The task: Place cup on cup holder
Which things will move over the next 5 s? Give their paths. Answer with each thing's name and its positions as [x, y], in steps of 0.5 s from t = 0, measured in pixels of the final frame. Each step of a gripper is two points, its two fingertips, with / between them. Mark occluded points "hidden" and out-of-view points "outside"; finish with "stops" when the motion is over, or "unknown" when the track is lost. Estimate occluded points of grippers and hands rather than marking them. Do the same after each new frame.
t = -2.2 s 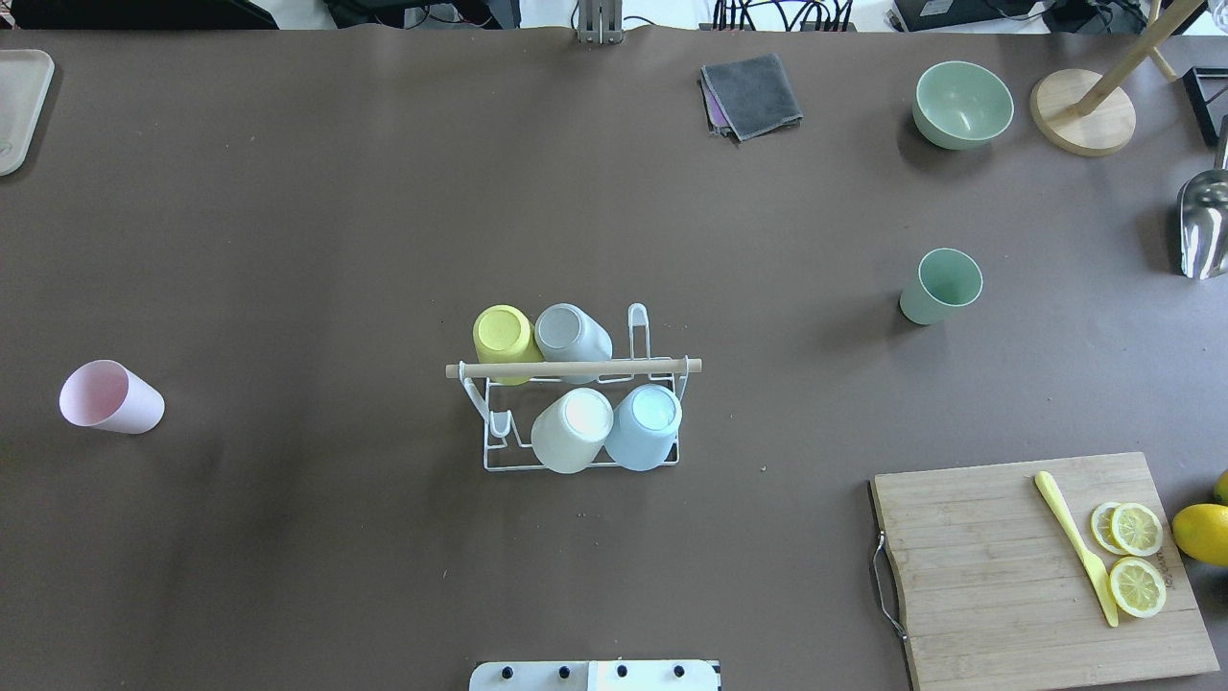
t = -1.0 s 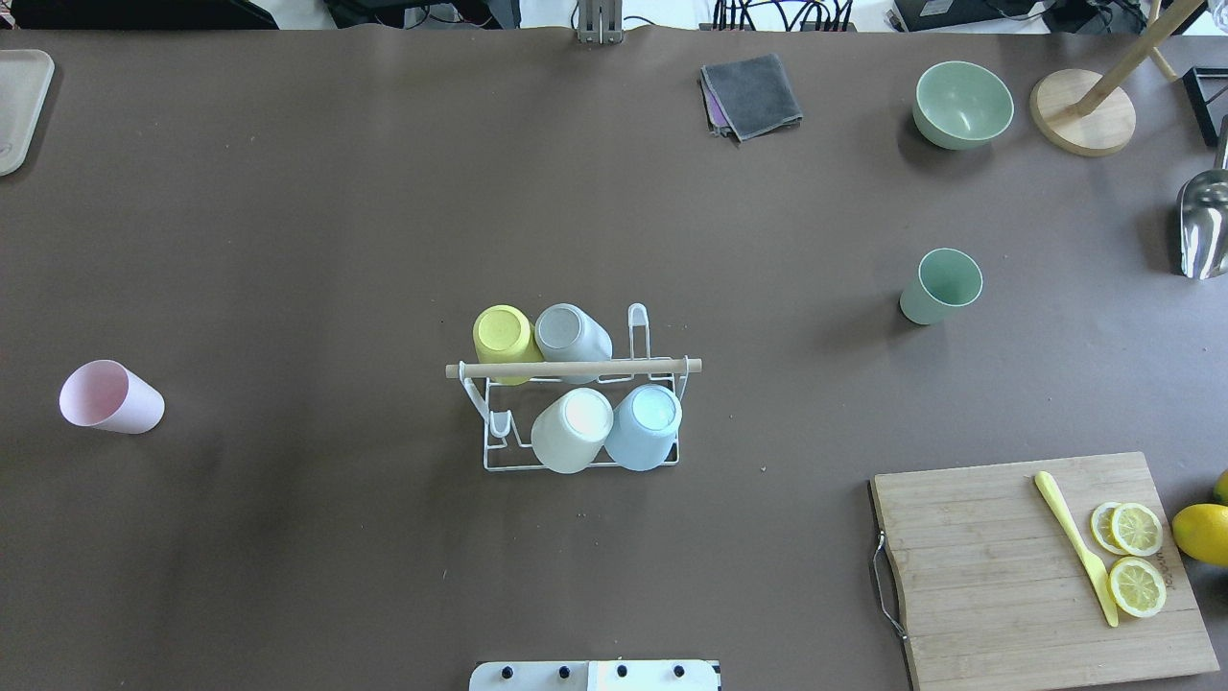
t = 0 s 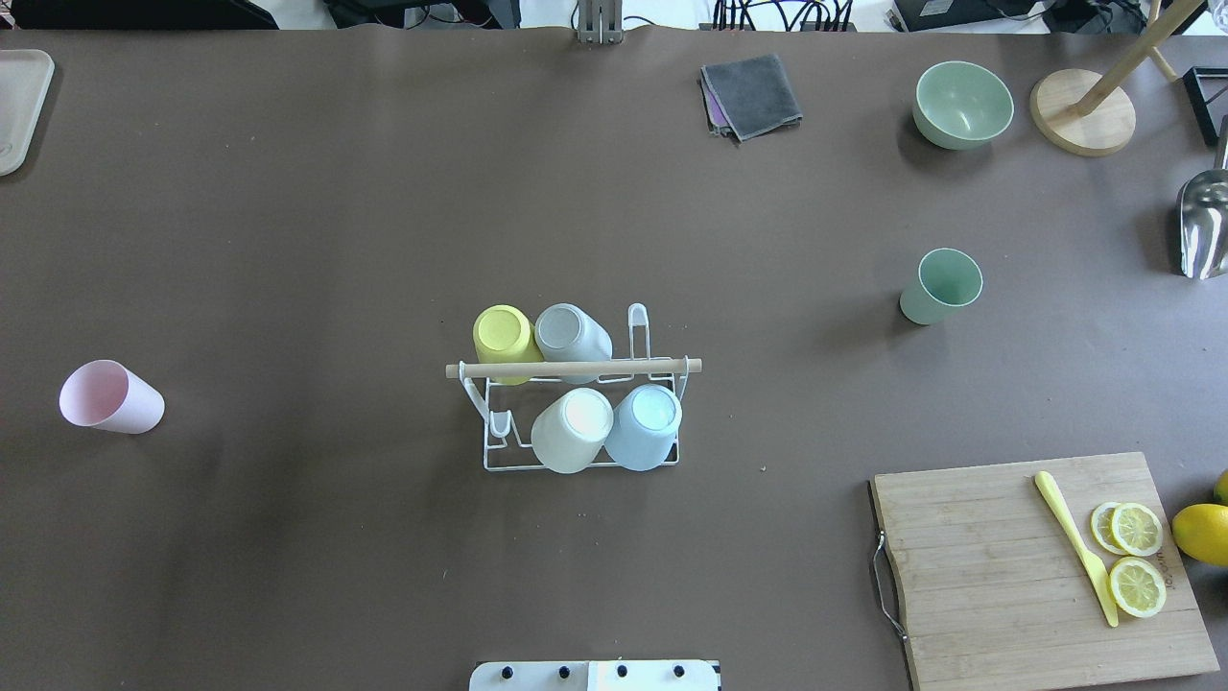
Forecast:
robot's right gripper: outside outside [1226, 250]/outside [1078, 210]/[1144, 188] [965, 237]/[1028, 207] [908, 238]/[969, 204] [887, 215]/[943, 175] [876, 217]/[927, 172] [887, 266]/[934, 218] [898, 268]/[930, 216] [886, 280]/[909, 227]

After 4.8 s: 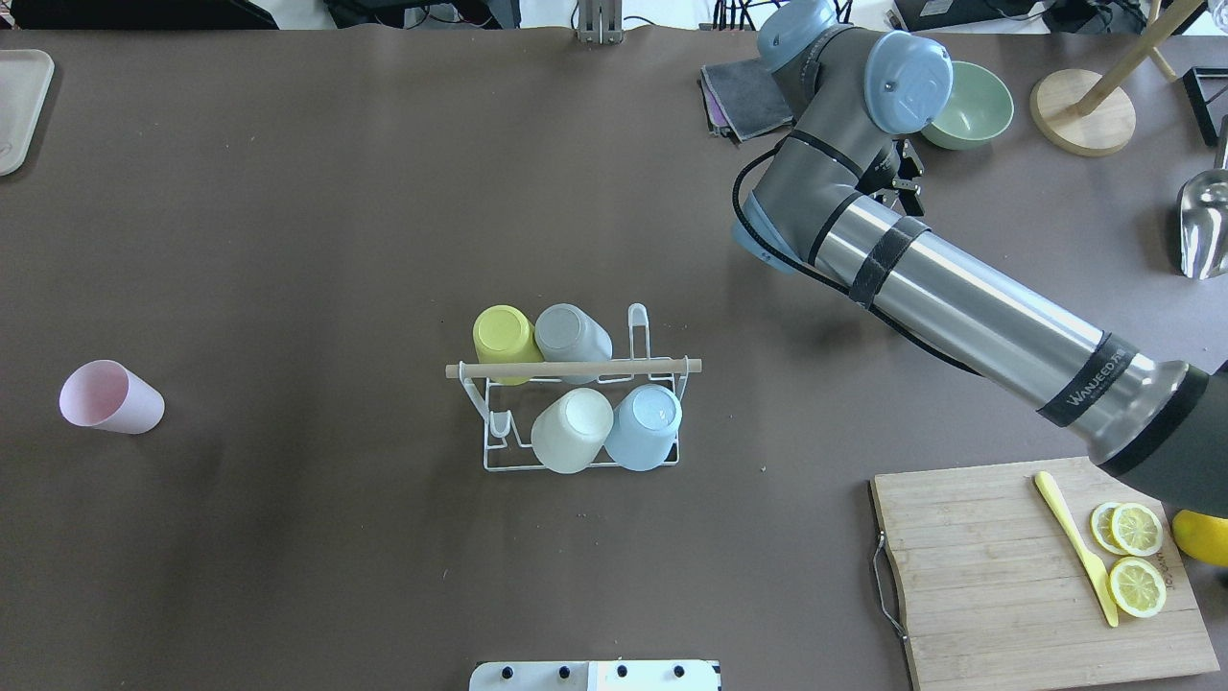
green cup: hidden [940, 286] [940, 286] [940, 286] [940, 286] [941, 286] [947, 285] [955, 285] [964, 288] stops
robot's left gripper: outside outside outside outside outside outside/[56, 231] [44, 216]/[112, 245] [89, 265]/[159, 291] [97, 302]/[165, 328] [100, 326]/[163, 353] [115, 361]/[180, 381]
robot's right gripper: [886, 272]/[913, 220] [895, 286]/[914, 232] [897, 300]/[914, 245] [910, 311]/[921, 255] [916, 315]/[921, 258] [930, 323]/[930, 266] [941, 326]/[940, 268] [955, 330]/[951, 271] [968, 336]/[964, 276] stops

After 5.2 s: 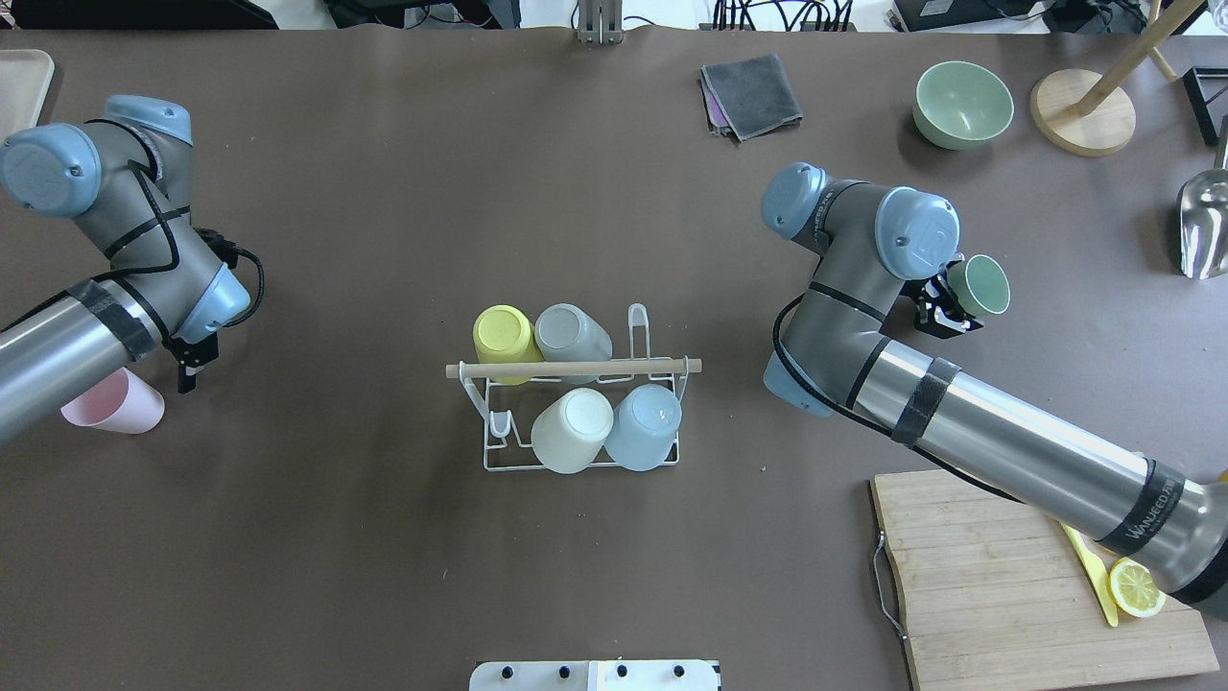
green cup: [971, 288] [980, 270] [1006, 240] [1032, 222] [1009, 221] [987, 220] [964, 219] [945, 214] [929, 206] [891, 200] [787, 213]
pink cup: [111, 397] [111, 397] [111, 397] [107, 390] [94, 366] [81, 342] [72, 310] [71, 272] [76, 236] [128, 194] [168, 166]
robot's left gripper: [116, 371]/[181, 390] [110, 383]/[176, 402] [100, 390]/[165, 409] [102, 392]/[165, 411] [104, 402]/[151, 415] [85, 369]/[134, 383] [77, 307]/[127, 324] [66, 244]/[113, 268] [89, 207]/[127, 239] [143, 155]/[177, 191] [177, 123]/[210, 154]
robot's right gripper: [974, 326]/[969, 280] [980, 311]/[975, 265] [1004, 275]/[998, 228] [1037, 260]/[1035, 211] [1013, 255]/[1019, 207] [962, 251]/[976, 207] [938, 261]/[953, 222] [912, 255]/[927, 218] [894, 239]/[909, 202] [858, 220]/[875, 185] [733, 231]/[757, 194]

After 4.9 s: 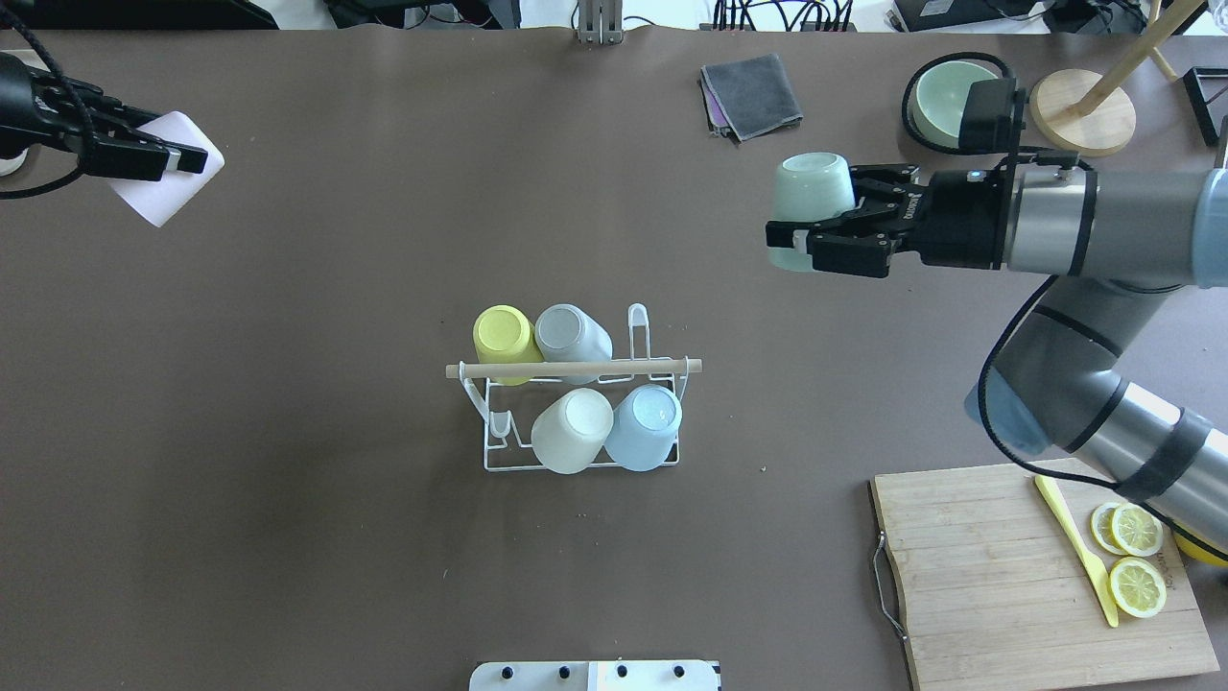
green cup: [812, 211] [700, 218] [640, 222] [627, 247] [627, 278] [630, 279] [632, 276] [633, 269] [631, 276] [627, 287] [626, 296]
pink cup: [163, 169] [185, 157] [228, 167] [306, 210] [348, 245] [370, 271] [398, 304] [447, 354] [463, 406] [469, 409] [477, 393]
robot's left gripper: [171, 128]/[205, 160] [193, 112]/[220, 141] [231, 116]/[254, 151] [322, 172]/[344, 211] [361, 198]/[383, 250] [371, 202]/[394, 262] [404, 249]/[423, 311] [459, 301]/[483, 363] [469, 361]/[498, 421] [475, 364]/[505, 421] [481, 347]/[514, 401]
robot's right gripper: [764, 229]/[786, 193] [649, 239]/[680, 193] [587, 241]/[623, 189] [582, 282]/[614, 230] [586, 308]/[616, 257] [588, 314]/[618, 262] [593, 302]/[624, 251] [594, 297]/[625, 247] [592, 305]/[623, 255] [590, 320]/[620, 269] [588, 325]/[617, 274]

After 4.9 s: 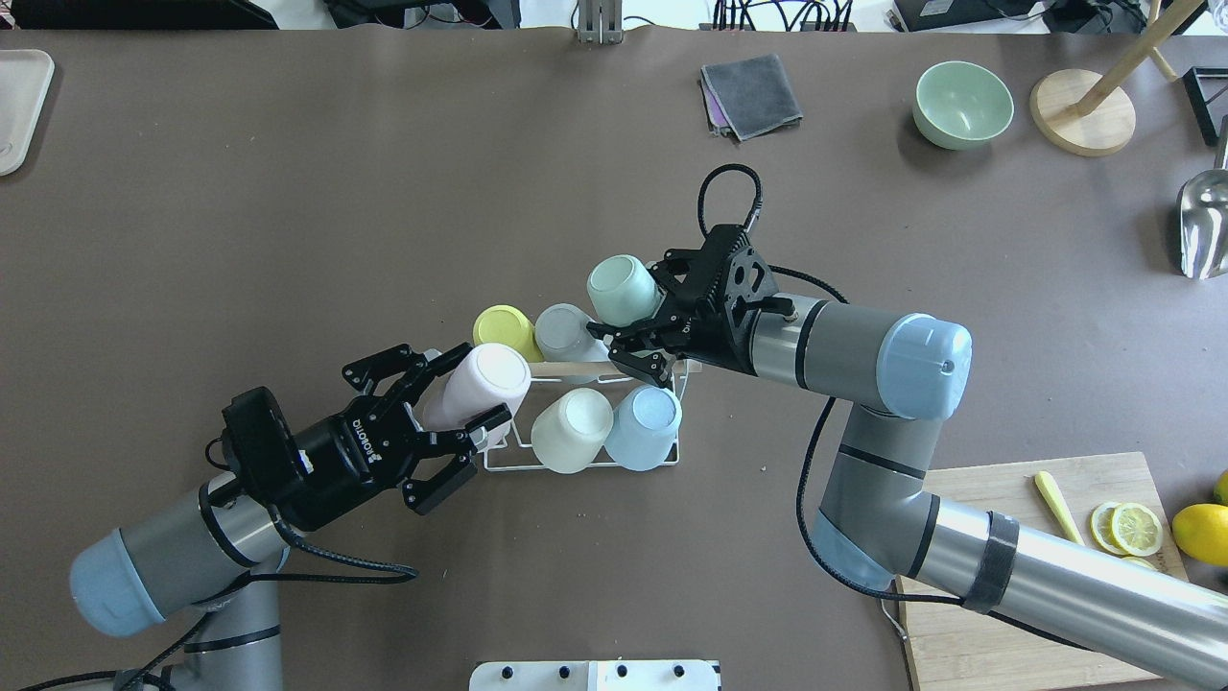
green cup: [626, 294] [629, 306] [633, 319] stops
pink cup: [476, 393] [481, 392] [485, 390] [485, 393] [488, 410] [501, 435] stops
robot's left gripper: [479, 350]/[511, 405] [492, 341]/[525, 395] [491, 344]/[524, 397] [486, 351]/[518, 403] [484, 356]/[516, 408] [466, 348]/[511, 422] [437, 311]/[487, 390] [411, 203]/[463, 276] [337, 137]/[393, 198] [213, 179]/[269, 223] [95, 246]/[162, 273]
robot's right gripper: [588, 325]/[618, 274] [585, 326]/[617, 273] [586, 333]/[626, 266] [586, 333]/[626, 266] [581, 332]/[624, 266] [586, 340]/[637, 270] [698, 321]/[756, 253] [850, 297]/[911, 246] [1049, 245]/[1127, 218] outside outside

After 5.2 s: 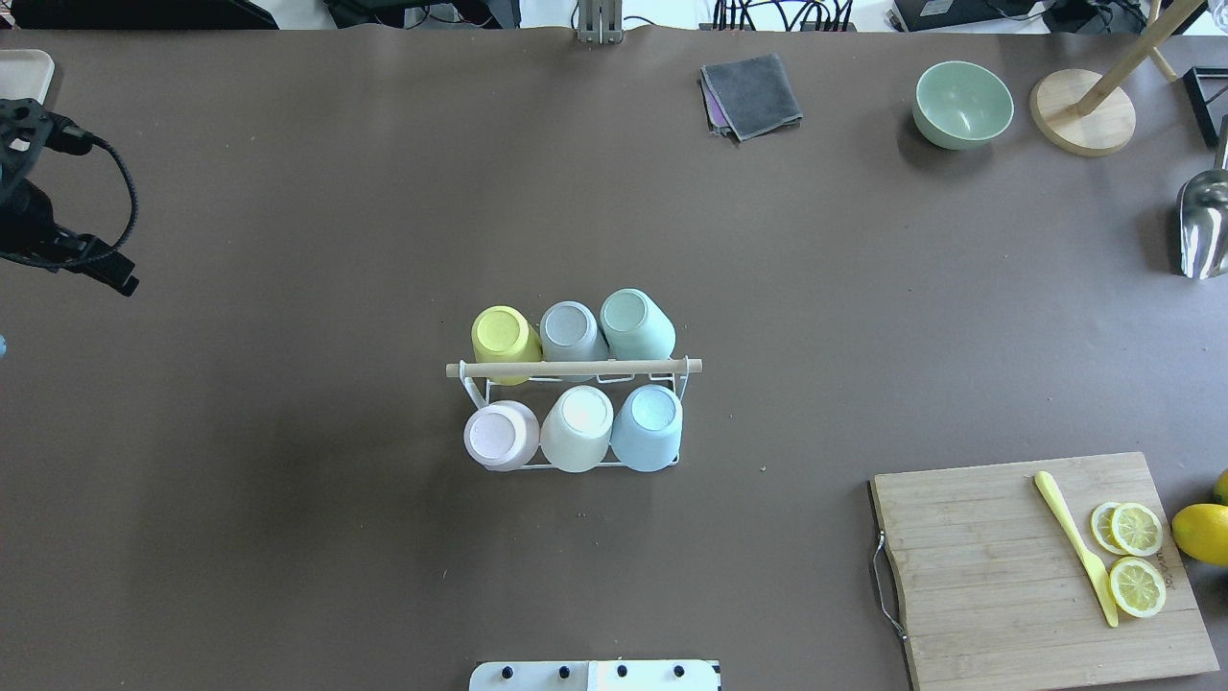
robot's left gripper: [60, 264]/[129, 286] outside outside outside outside outside stops

